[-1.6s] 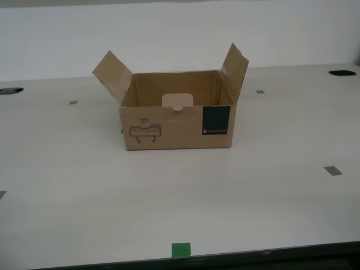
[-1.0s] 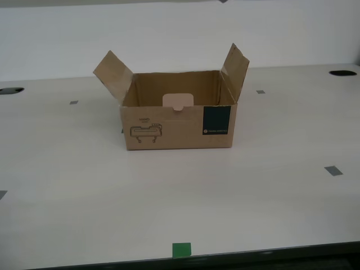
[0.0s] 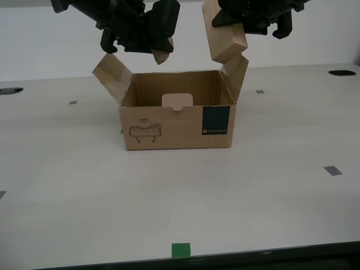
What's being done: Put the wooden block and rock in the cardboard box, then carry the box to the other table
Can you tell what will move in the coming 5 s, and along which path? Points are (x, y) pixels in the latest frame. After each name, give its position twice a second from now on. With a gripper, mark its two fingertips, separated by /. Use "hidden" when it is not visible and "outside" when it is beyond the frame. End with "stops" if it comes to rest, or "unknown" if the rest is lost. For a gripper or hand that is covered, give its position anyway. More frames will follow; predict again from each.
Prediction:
open cardboard box: (177, 104) (177, 104) (177, 104) (177, 104) (178, 104) (181, 103) (184, 103) stops
wooden block: (224, 29) (222, 26) (219, 22) (219, 23) (218, 24) hidden hidden hidden hidden hidden hidden
left gripper: (155, 52)/(173, 51) (155, 52)/(173, 50) (155, 52)/(173, 49) (155, 53)/(173, 51) (154, 55)/(173, 52) (153, 56)/(176, 51) (151, 57)/(180, 49) (150, 50)/(181, 39) (150, 38)/(182, 25) outside outside
right gripper: (212, 25)/(234, 32) (210, 20)/(232, 28) (207, 16)/(229, 24) (206, 17)/(229, 25) (205, 18)/(228, 26) (202, 17)/(227, 27) (200, 15)/(225, 28) (200, 9)/(227, 22) (203, 0)/(230, 13) outside outside

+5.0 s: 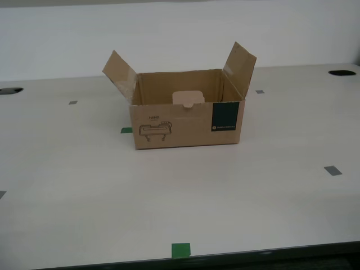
left gripper: outside outside outside (91, 44)/(127, 30) (96, 60)/(131, 47) (101, 75)/(135, 63) (106, 75)/(140, 62) (110, 75)/(143, 61) (110, 73)/(142, 60) (111, 78)/(143, 66) (115, 88)/(145, 76)
right gripper: outside outside outside (246, 12)/(281, 22) (240, 22)/(273, 32) (233, 35)/(264, 45) (229, 47)/(260, 56) (226, 60)/(256, 68) (224, 69)/(253, 77) (222, 69)/(250, 77) (219, 69)/(247, 77)

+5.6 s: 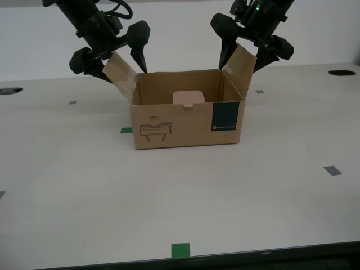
open cardboard box: (185, 102) (185, 102) (185, 102) (185, 102) (185, 100) (184, 93) (183, 86) (182, 79) (183, 75) (185, 75) (188, 75)
wooden block: hidden hidden hidden hidden (195, 109) (195, 102) (194, 95) (194, 89) (194, 85) (191, 85) (188, 85)
left gripper: (116, 85)/(147, 73) (121, 82)/(142, 74) (125, 80)/(138, 76) (128, 79)/(136, 76) (130, 77)/(134, 75) (129, 68)/(132, 66) (127, 59)/(130, 57) (126, 52)/(129, 50) (125, 51)/(128, 49) (127, 49)/(130, 48) (130, 48)/(133, 47)
right gripper: (220, 69)/(246, 76) (225, 70)/(241, 75) (230, 72)/(237, 74) (232, 72)/(236, 74) (233, 71)/(236, 72) (234, 64)/(236, 66) (234, 58)/(237, 59) (235, 51)/(237, 52) (234, 45)/(237, 46) (235, 44)/(238, 45) (237, 44)/(240, 45)

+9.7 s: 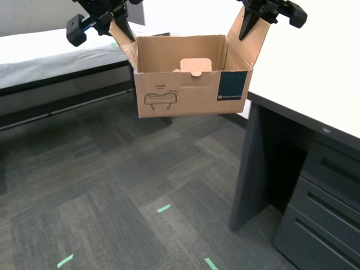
left gripper: (132, 43)/(134, 41) (132, 43)/(135, 42) (133, 43)/(136, 42) (133, 46)/(135, 44) (132, 48)/(134, 46) (131, 48)/(134, 46) (131, 48)/(134, 46) (130, 49)/(133, 47) (129, 51)/(132, 50) (128, 54)/(130, 52) (126, 56)/(129, 54)

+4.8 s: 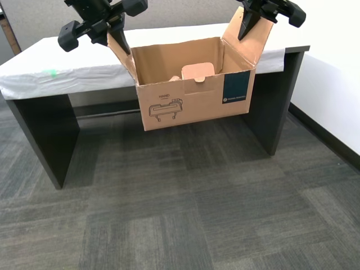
left gripper: (127, 56)/(129, 54) (126, 56)/(129, 54) (126, 56)/(129, 54) (127, 53)/(131, 52) (127, 52)/(131, 50) (127, 50)/(131, 49) (128, 49)/(132, 48) (129, 48)/(132, 47) (129, 49)/(132, 48) stops

